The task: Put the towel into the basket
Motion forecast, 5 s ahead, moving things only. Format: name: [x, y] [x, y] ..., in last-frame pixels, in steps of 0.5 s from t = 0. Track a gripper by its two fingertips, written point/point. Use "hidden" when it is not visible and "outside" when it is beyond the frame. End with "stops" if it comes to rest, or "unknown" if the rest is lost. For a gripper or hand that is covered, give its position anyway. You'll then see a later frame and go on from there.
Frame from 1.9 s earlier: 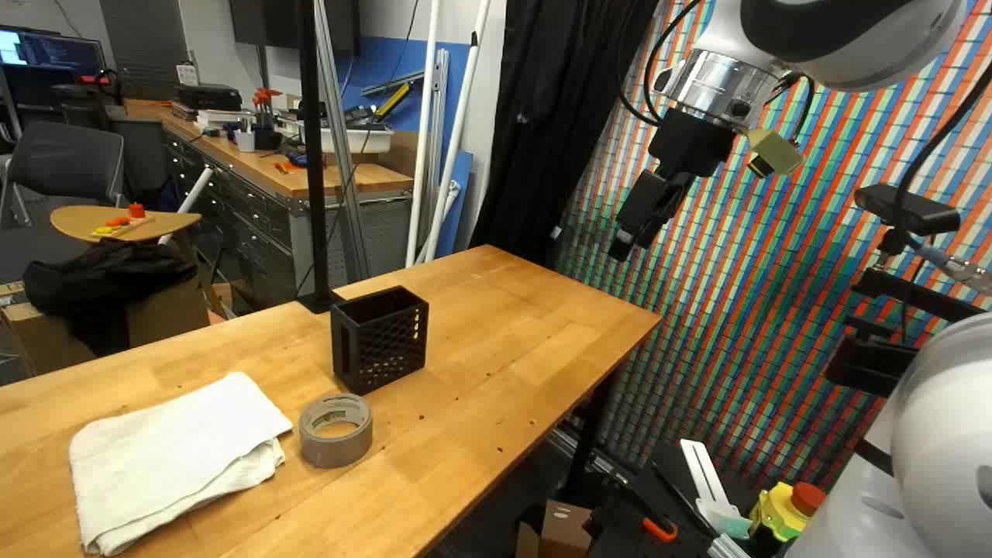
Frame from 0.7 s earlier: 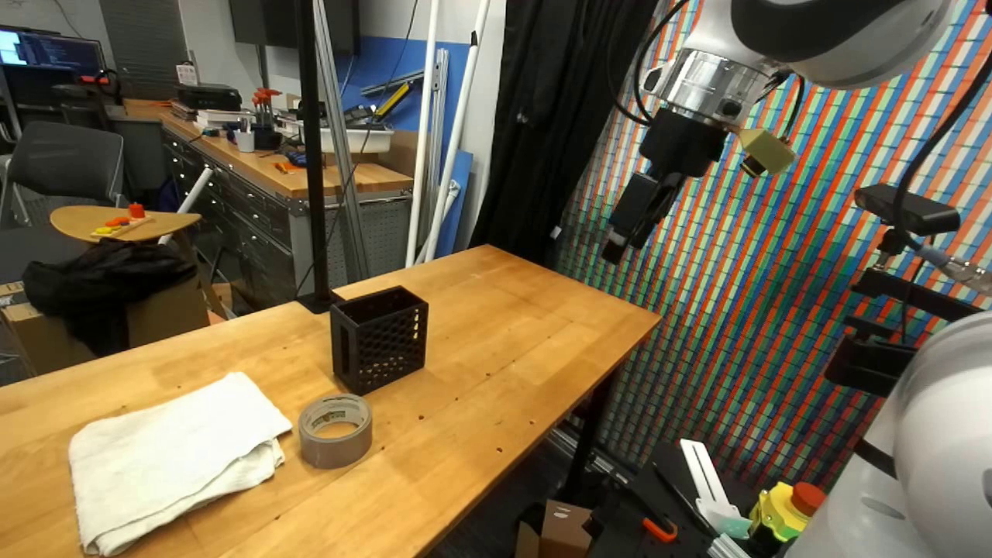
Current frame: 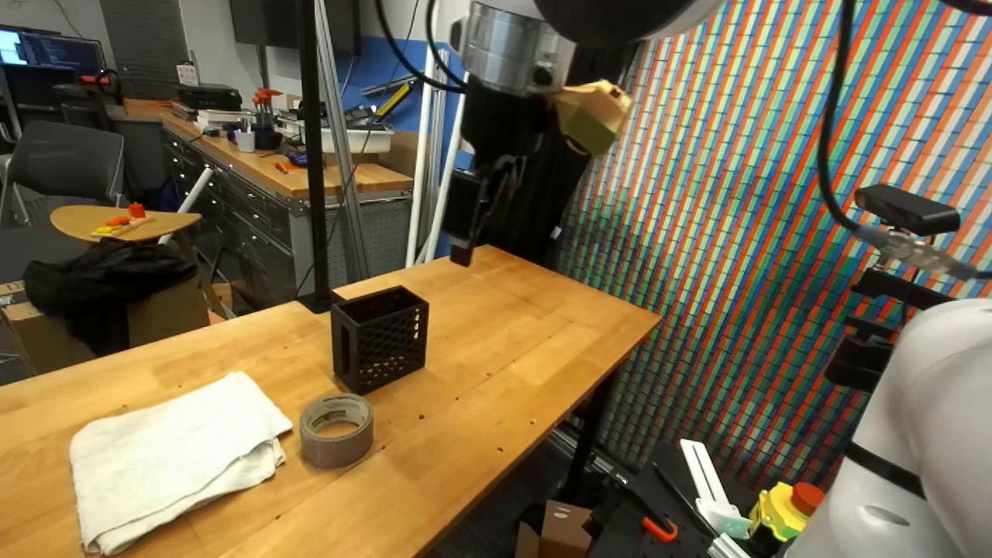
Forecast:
white towel: [174, 457] [174, 457] [174, 457] [174, 457] [174, 457] [173, 458] [162, 467] [133, 469] [145, 454] [204, 402] [277, 305]
gripper: [495, 224]/[466, 259] [357, 216]/[321, 256] [285, 251]/[246, 293] [239, 297]/[207, 342] [221, 333]/[198, 377] [241, 372]/[220, 410] [246, 414]/[216, 448] [209, 430]/[176, 452] [196, 432]/[187, 437] [223, 394]/[223, 395] [280, 286]/[279, 287]

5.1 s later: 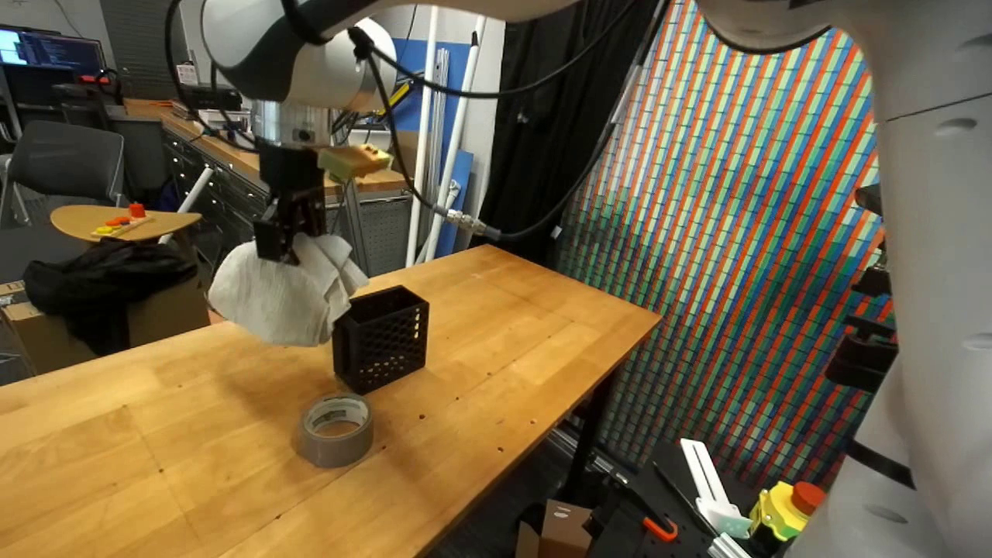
white towel: [287, 290] [369, 232] [390, 241] [384, 269] [374, 289] [375, 301] [382, 310] stops
gripper: [294, 271]/[292, 272] [383, 204]/[383, 205] [399, 222]/[398, 222] [390, 255]/[390, 255] [363, 275]/[362, 275] [353, 314]/[352, 315] [376, 312]/[375, 312] [392, 305]/[391, 305] [392, 321]/[392, 321] [387, 330]/[386, 331] [397, 304]/[380, 316]

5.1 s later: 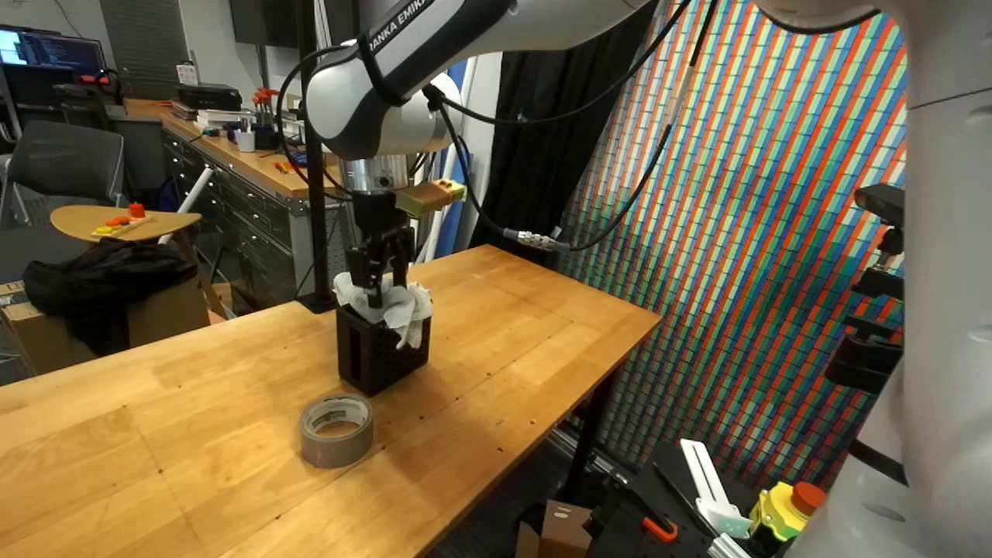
white towel: [384, 313] [384, 312] [384, 312] [384, 312] [383, 318] [379, 328] [375, 333] [377, 325] stops
gripper: [401, 289]/[379, 305] [406, 250]/[380, 271] [397, 261]/[388, 269] [392, 285]/[392, 285] [383, 306]/[383, 307] [376, 337]/[376, 337] [371, 338]/[371, 339] [377, 316]/[377, 316] [390, 259]/[390, 259] [393, 261]/[393, 261] [397, 283]/[397, 283]

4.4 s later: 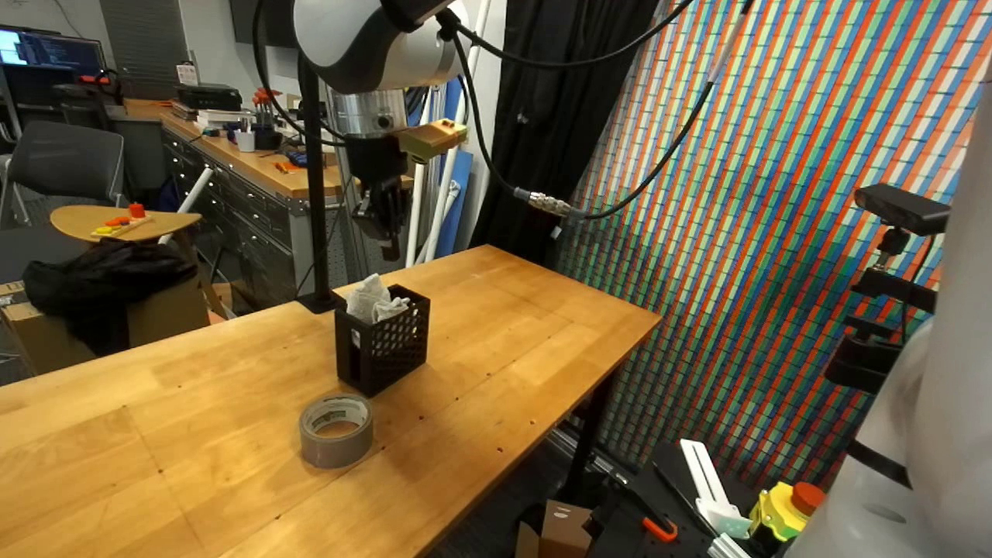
white towel: [378, 318] [378, 318] [378, 319] [378, 322] [378, 324] [378, 326] [375, 335] [372, 339] [369, 337] stops
gripper: [394, 257]/[393, 257] [397, 280]/[396, 280] [398, 294]/[398, 294] [388, 308]/[388, 308] [381, 311]/[380, 311] [379, 312]/[379, 313] [380, 337]/[379, 337] [373, 349]/[373, 349] [368, 344]/[367, 345] [377, 301]/[377, 301] [383, 247]/[382, 247]

